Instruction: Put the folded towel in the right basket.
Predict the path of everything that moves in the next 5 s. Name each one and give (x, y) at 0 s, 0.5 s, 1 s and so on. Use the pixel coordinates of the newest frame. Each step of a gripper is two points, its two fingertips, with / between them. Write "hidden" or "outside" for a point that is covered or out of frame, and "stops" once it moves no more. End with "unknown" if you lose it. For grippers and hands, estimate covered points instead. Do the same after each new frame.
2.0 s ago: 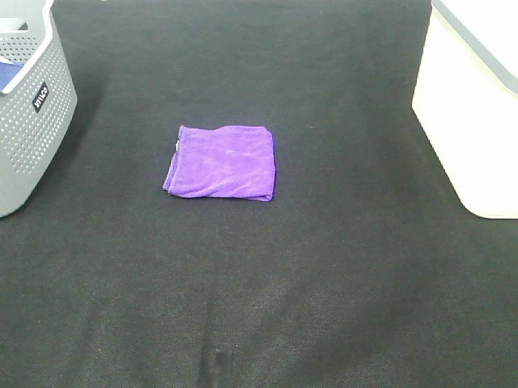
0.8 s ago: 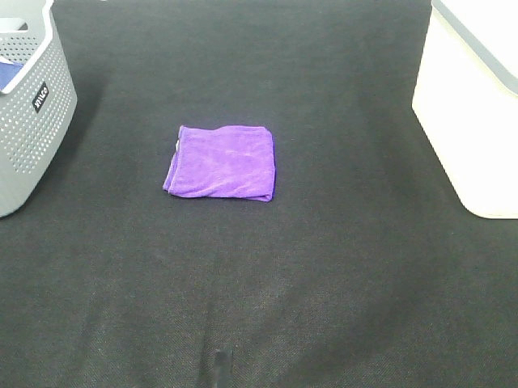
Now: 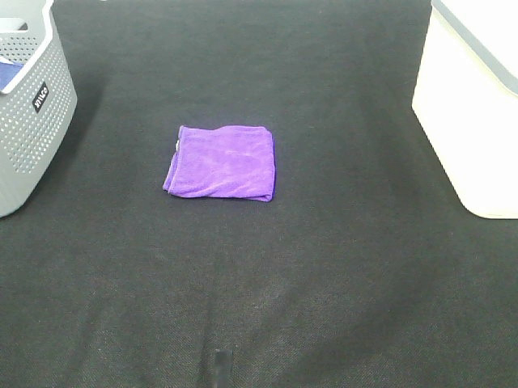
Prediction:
black robot gripper: outside outside outside outside outside outside outside (254, 149)/(301, 172) (246, 145)/(291, 169) (238, 140)/(281, 165) (219, 146)/(257, 162)

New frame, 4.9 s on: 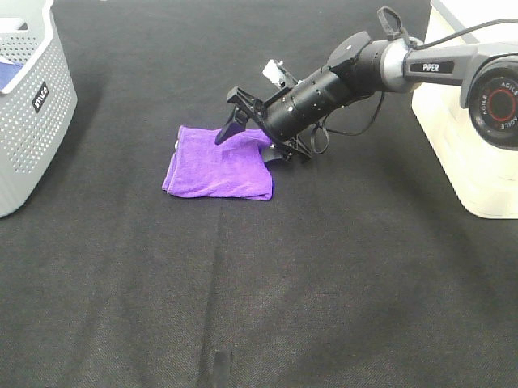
purple folded towel: (221, 162) (220, 158) (259, 95) (366, 2) hidden hidden hidden hidden hidden hidden hidden
black robot gripper: (217, 143)/(260, 162) (235, 156)/(241, 157) (247, 65)/(252, 66) outside outside outside outside outside outside outside outside

